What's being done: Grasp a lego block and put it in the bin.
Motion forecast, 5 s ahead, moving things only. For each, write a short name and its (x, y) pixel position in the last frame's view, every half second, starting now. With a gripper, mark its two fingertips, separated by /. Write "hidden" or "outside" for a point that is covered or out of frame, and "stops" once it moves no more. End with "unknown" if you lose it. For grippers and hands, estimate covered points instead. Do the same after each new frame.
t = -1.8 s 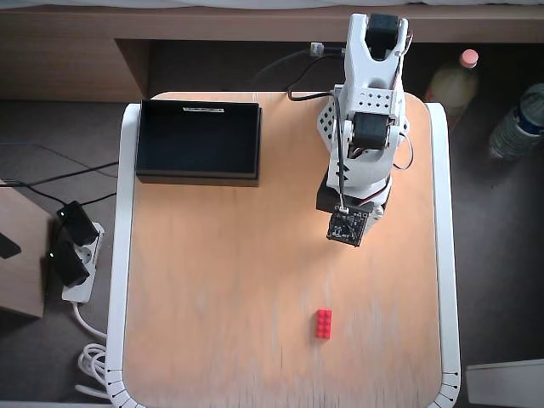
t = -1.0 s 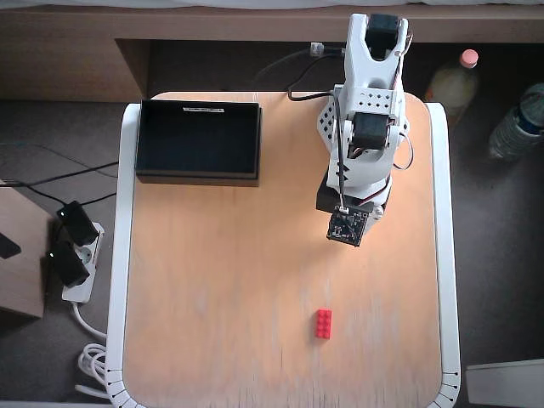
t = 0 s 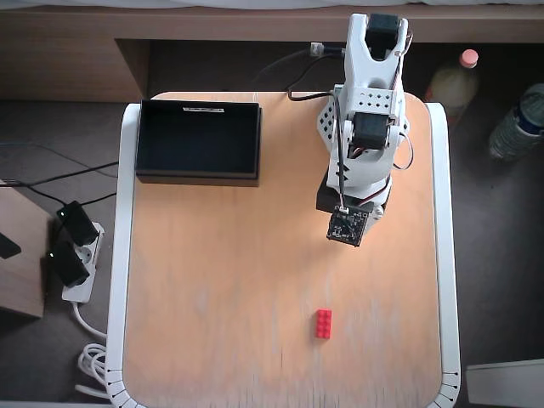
gripper: (353, 304)/(352, 304) (353, 304)/(352, 304) (352, 304)/(352, 304) (351, 304)/(351, 304) (345, 313)/(345, 312) (311, 342)/(311, 341) (278, 379)/(278, 378) outside outside outside outside

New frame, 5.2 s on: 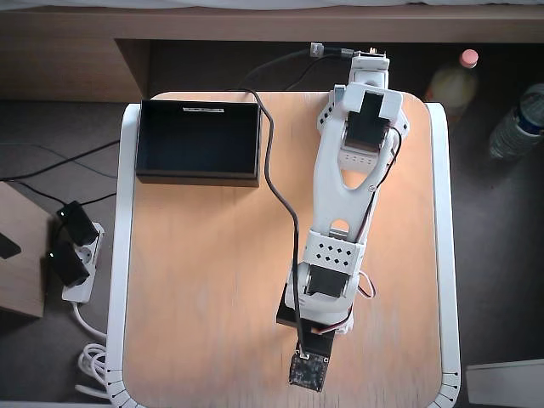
red lego block: hidden hidden hidden hidden hidden (174, 136) (181, 135) (192, 133) (196, 127) (227, 159) (233, 166)
gripper: outside outside outside outside/(266, 405) (169, 325)/(172, 324) (65, 169)/(70, 170) (58, 119)/(63, 122) (75, 124)/(80, 127) (82, 109)/(87, 111) (81, 106)/(92, 112) (86, 132)/(95, 137)

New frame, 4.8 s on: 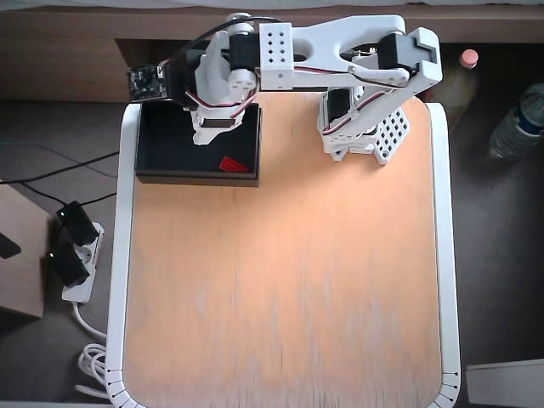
gripper: (80, 112)/(91, 117) (124, 183)/(126, 184) (237, 252)/(237, 252) (321, 293)/(321, 293) (359, 305)/(359, 305) stops

